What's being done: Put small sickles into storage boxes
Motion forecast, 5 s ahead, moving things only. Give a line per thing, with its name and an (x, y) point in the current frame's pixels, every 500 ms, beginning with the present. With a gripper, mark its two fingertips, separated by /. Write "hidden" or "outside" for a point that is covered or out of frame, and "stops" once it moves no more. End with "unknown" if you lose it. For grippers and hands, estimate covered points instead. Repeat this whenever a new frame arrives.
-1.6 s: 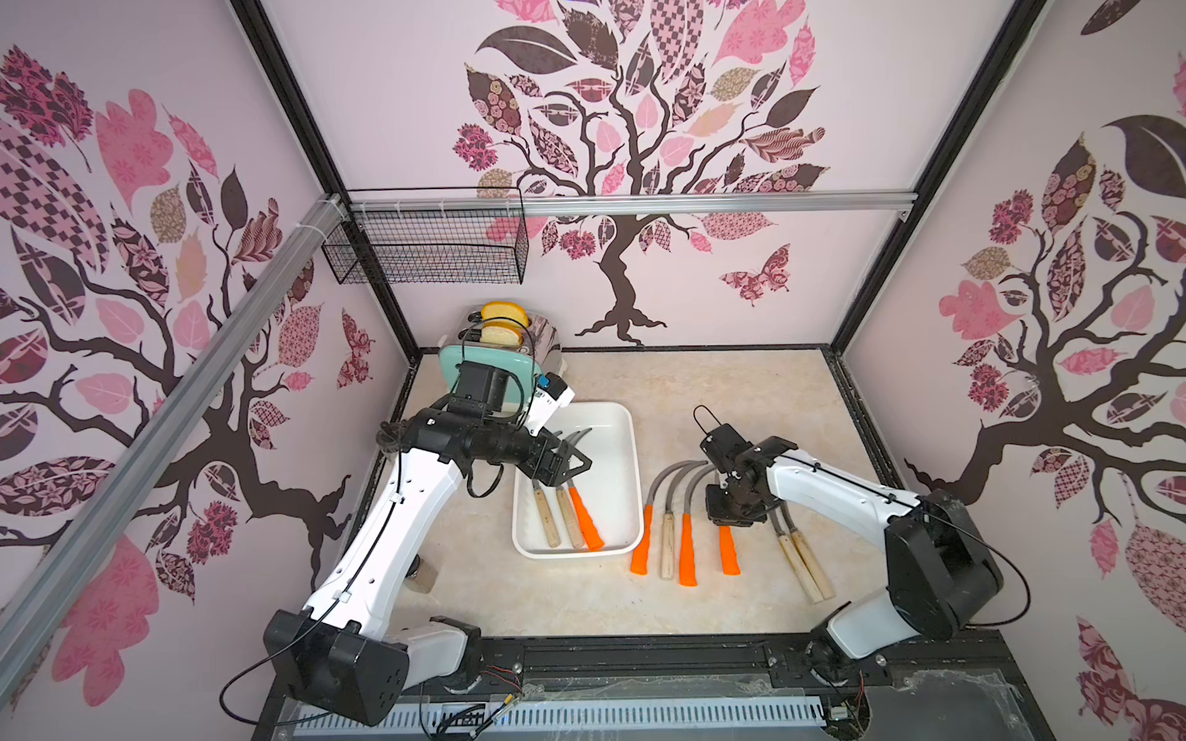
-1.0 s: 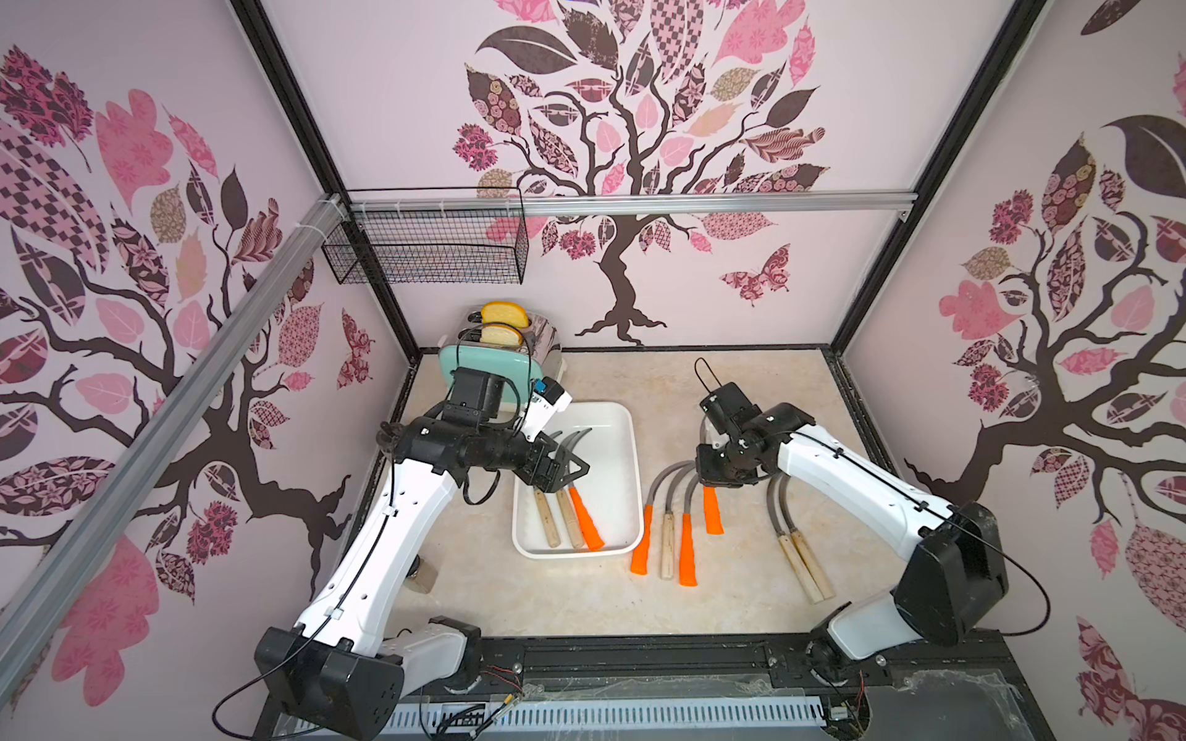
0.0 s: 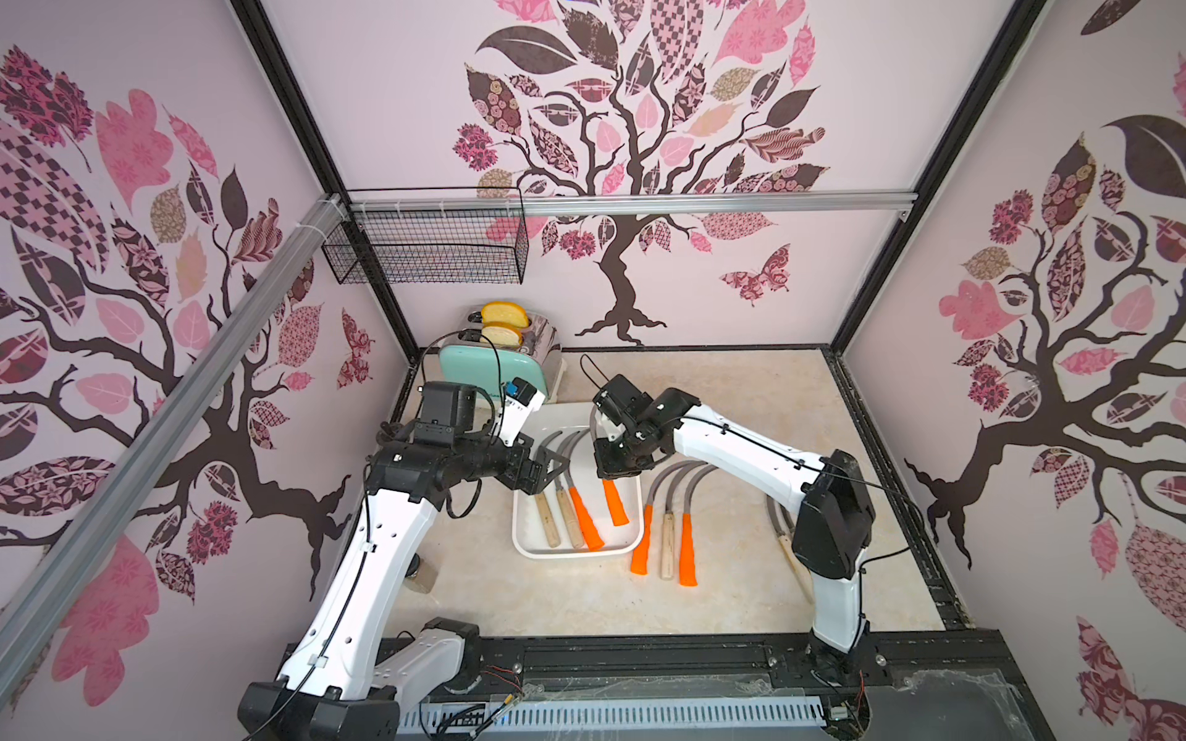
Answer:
orange-handled sickle: (606, 465) (601, 472) (595, 479) (591, 485) stops
robot's left gripper: (533, 442)/(568, 464) (533, 440)/(568, 462) (537, 440)/(572, 462) (534, 431)/(571, 453) (534, 430)/(570, 453) (534, 429)/(571, 451) (534, 424)/(570, 447) (534, 422)/(571, 445) (528, 412)/(567, 434) (537, 417)/(575, 441) (547, 425)/(582, 449)
robot's right gripper: (599, 474)/(608, 473) (586, 482)/(594, 481) (586, 491)/(594, 490) (585, 495)/(592, 493) (584, 505)/(592, 504) (583, 504)/(591, 502) (581, 500)/(591, 498) (581, 499)/(592, 497) (599, 467)/(610, 465) (656, 439)/(674, 438) (712, 502)/(730, 505)

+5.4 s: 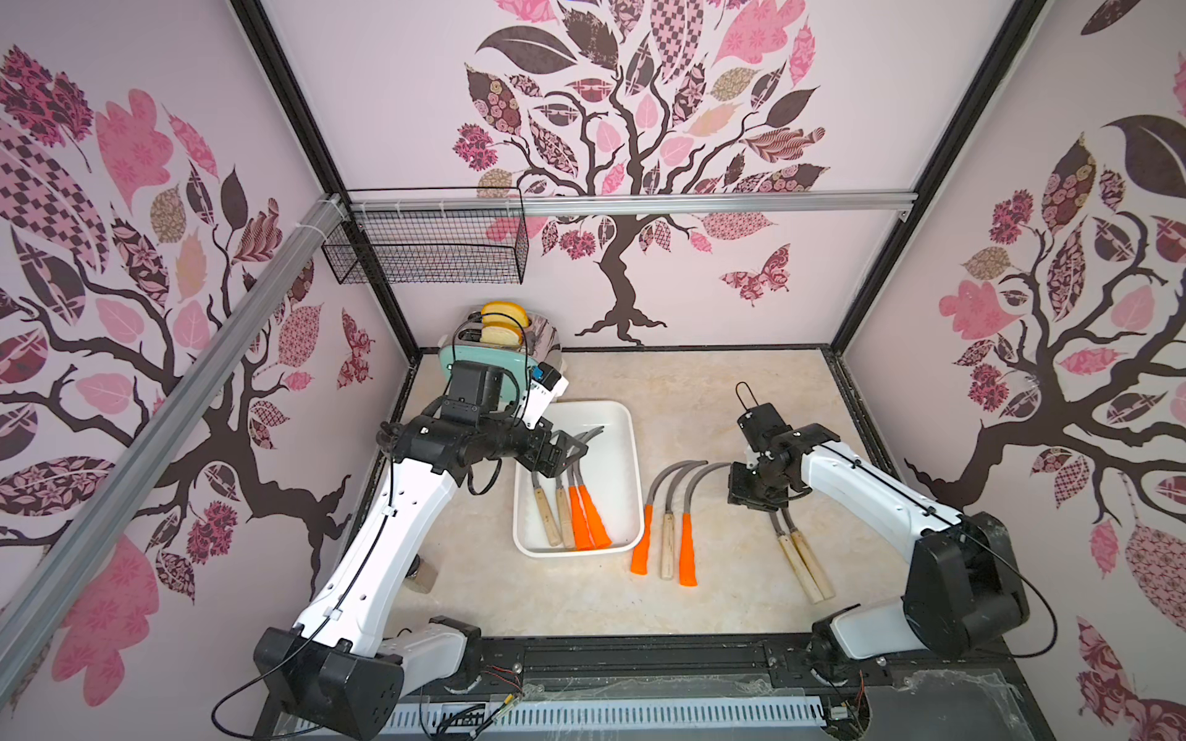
robot's left gripper: (551, 426)/(586, 450) (551, 430)/(586, 453) (551, 427)/(586, 449) (554, 437)/(588, 459) (561, 453)/(590, 477) stops
robot's right gripper: (729, 500)/(747, 505) (734, 499)/(751, 504) (701, 517)/(719, 519) (690, 520)/(709, 522) (684, 527)/(703, 528) (683, 533)/(701, 534) (683, 536)/(702, 537) (683, 541)/(701, 541) stops

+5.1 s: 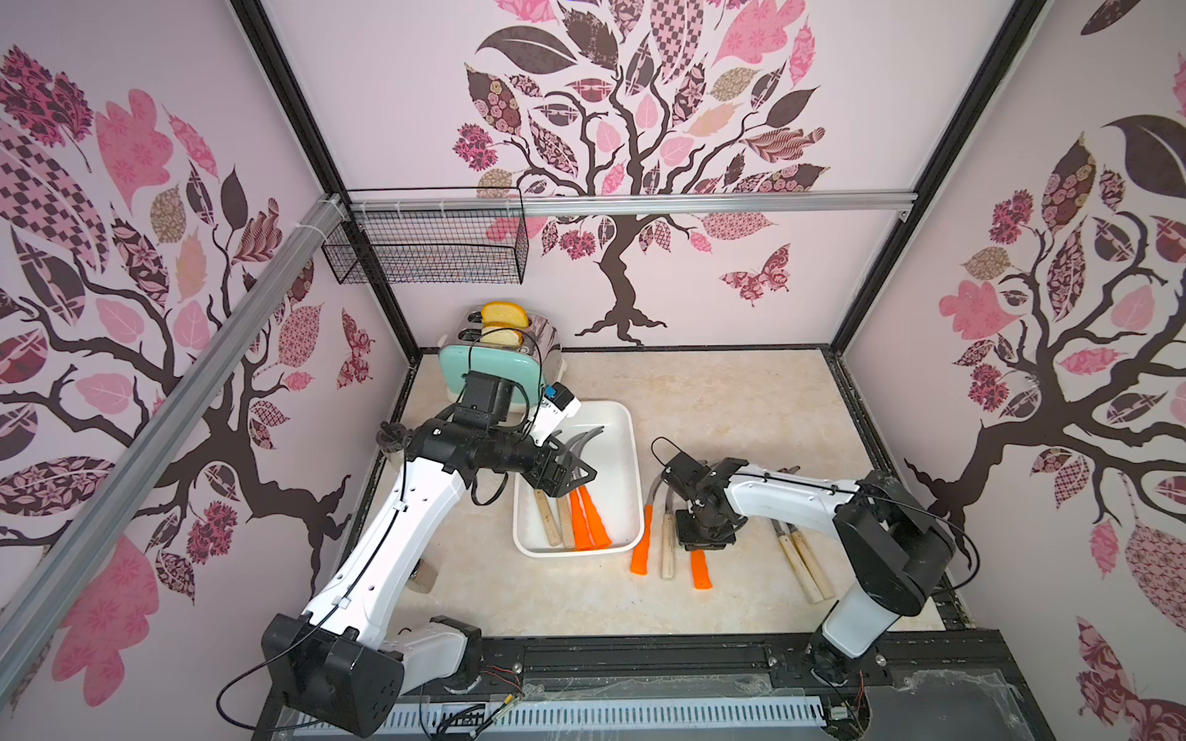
orange-handled sickle: (697, 530) (698, 530) (699, 530) (704, 527) (713, 519) (716, 508) (705, 483) (688, 454) (669, 449) (647, 440) (623, 449)
robot's left gripper: (566, 450)/(594, 475) (566, 451)/(594, 476) (567, 449)/(595, 474) (567, 445)/(596, 470) (568, 446)/(596, 470) (568, 446)/(596, 471) (568, 445)/(596, 471) (567, 446)/(593, 469) (561, 441)/(591, 466) (541, 427)/(575, 444) (538, 432)/(573, 448)
robot's right gripper: (688, 548)/(701, 548) (690, 548)/(701, 548) (690, 548)/(701, 548) (695, 546)/(706, 546) (707, 542)/(718, 541) (708, 527)/(719, 527) (697, 501)/(708, 501) (680, 474)/(691, 474) (658, 470)/(669, 470) (636, 460)/(647, 459) (604, 473)/(614, 472)

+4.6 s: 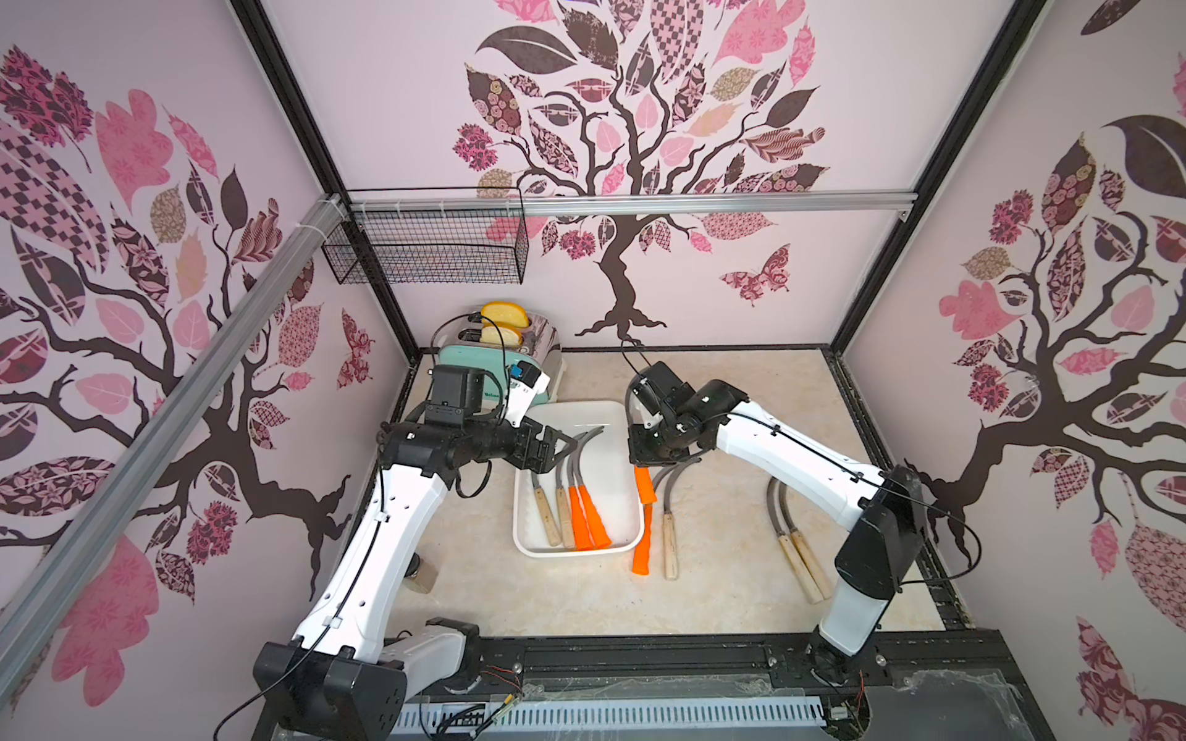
orange-handled sickle: (641, 439) (618, 452) (604, 466) (603, 478) (601, 483) stops
robot's right gripper: (631, 460)/(641, 459) (601, 476)/(611, 475) (599, 489)/(609, 489) (598, 500)/(608, 499) (597, 502)/(606, 501) (597, 505)/(607, 504) (596, 508)/(606, 507) (596, 512)/(605, 511) (595, 512)/(605, 511) (594, 512)/(606, 510) (592, 497)/(605, 495)

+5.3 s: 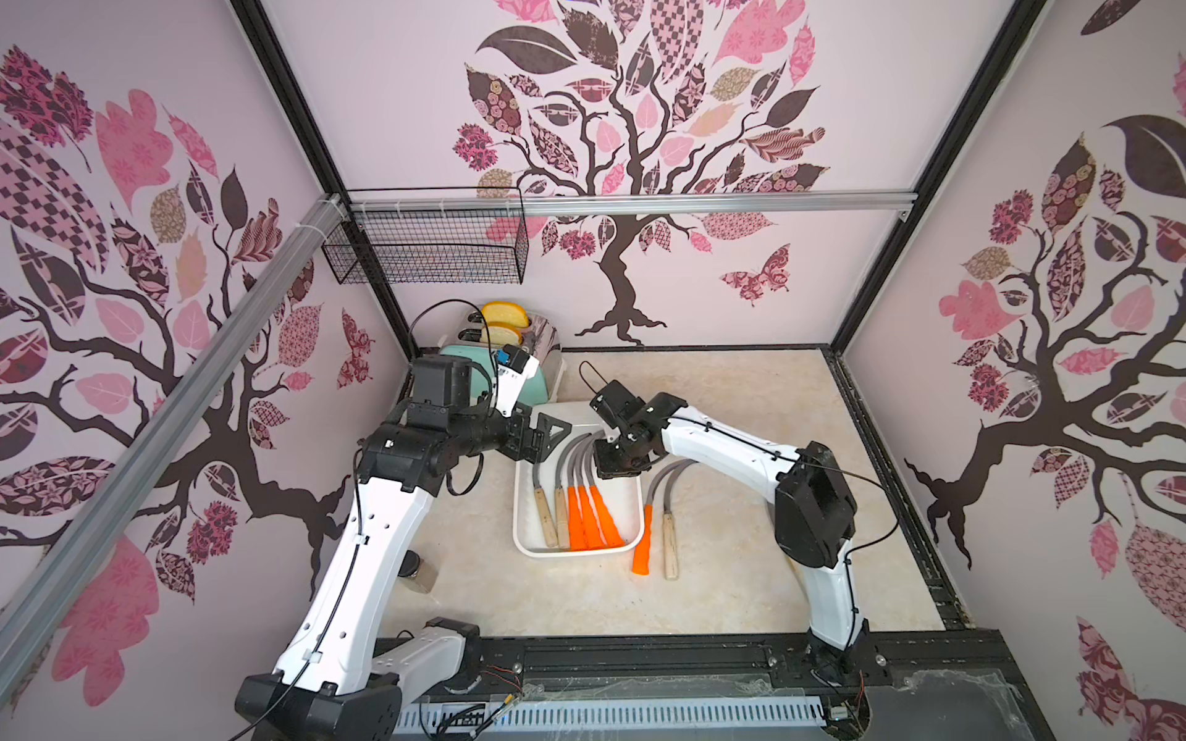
robot's left gripper: (531, 410)/(570, 428) (591, 445)/(624, 474) (650, 487)/(682, 520) (672, 499)/(706, 528) (669, 505)/(706, 528) (665, 521)/(703, 540) (664, 531)/(703, 547) (660, 539)/(699, 554) (664, 544)/(698, 558) (668, 545)/(691, 555) (670, 546)/(688, 554)
robot's right gripper: (599, 473)/(612, 472) (696, 421)/(709, 424) (737, 417)/(751, 422) (754, 419)/(768, 424) (758, 425)/(772, 431) (773, 412)/(788, 418) (774, 417)/(789, 423) (773, 423)/(788, 429) stops

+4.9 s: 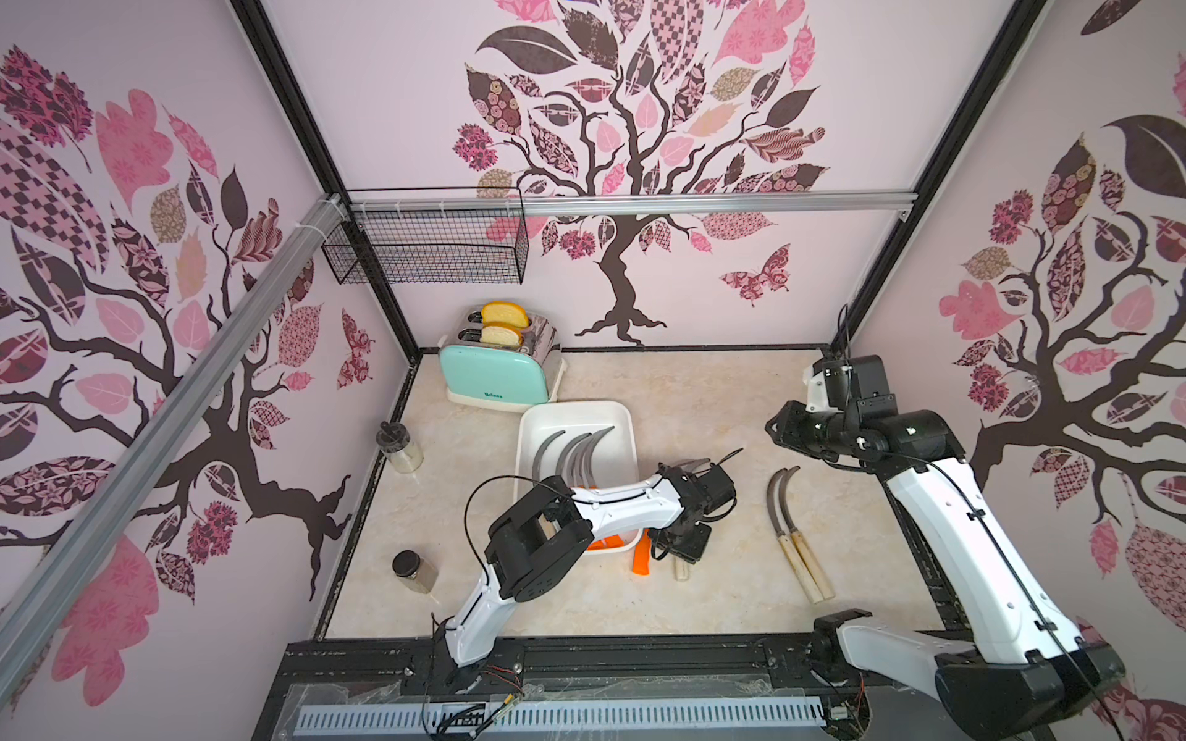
wooden-handled sickle: (682, 519) (688, 519) (694, 520) (701, 515) (705, 502) (693, 454) (649, 408) (601, 425) (570, 449) (566, 466) (561, 476)
robot's left gripper: (670, 546)/(689, 555) (670, 546)/(685, 553) (670, 546)/(682, 551) (672, 540)/(684, 546) (678, 529)/(689, 535) (689, 490)/(701, 496) (626, 440)/(638, 443) (564, 451)/(576, 453) (549, 475)/(561, 478) (546, 490)/(558, 493) (541, 501)/(552, 503)
robot's right gripper: (767, 426)/(782, 431) (766, 425)/(781, 431) (766, 425)/(781, 431) (766, 425)/(781, 431) (775, 418)/(789, 424) (799, 391)/(814, 399) (804, 390)/(820, 398) (793, 399)/(808, 407) (787, 406)/(803, 414) (784, 410)/(798, 417) (780, 417)/(795, 425)

